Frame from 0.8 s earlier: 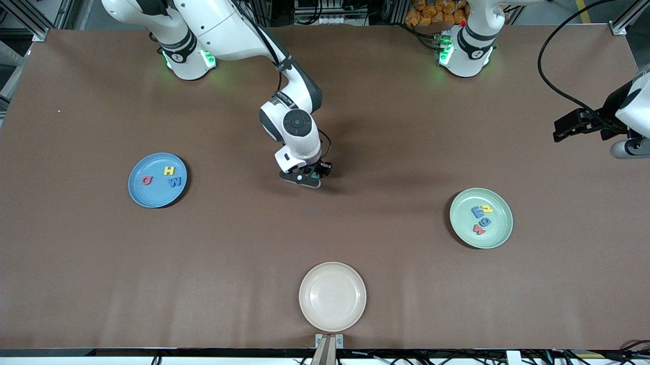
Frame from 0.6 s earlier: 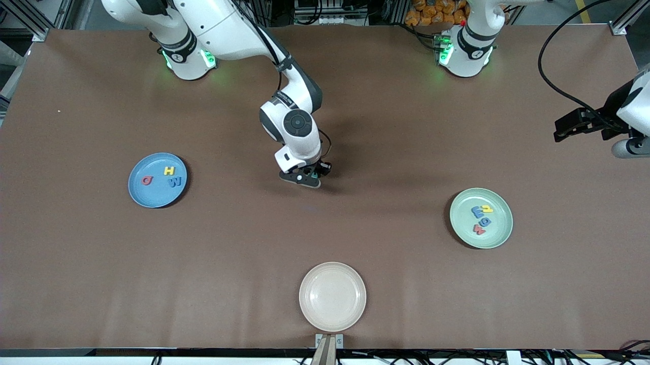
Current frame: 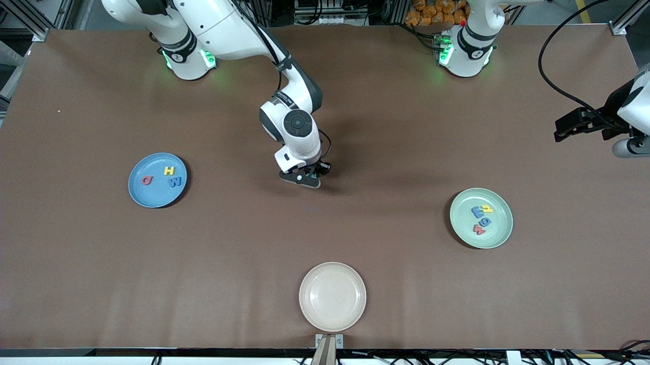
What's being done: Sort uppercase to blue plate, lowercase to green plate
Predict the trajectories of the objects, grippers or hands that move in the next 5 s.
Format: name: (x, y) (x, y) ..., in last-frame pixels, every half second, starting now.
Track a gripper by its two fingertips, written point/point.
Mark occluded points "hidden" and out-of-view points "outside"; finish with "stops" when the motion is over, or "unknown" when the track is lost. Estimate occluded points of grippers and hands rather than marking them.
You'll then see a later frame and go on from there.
robot's right gripper: (308, 172)/(317, 174) (293, 180)/(303, 181) (242, 197)/(253, 196) (186, 200)/(197, 197) (149, 182)/(159, 178) (151, 166)/(160, 162) (148, 168)/(164, 160) (131, 181)/(153, 172) (95, 178)/(124, 170) (62, 156)/(104, 150) (59, 150)/(103, 144)

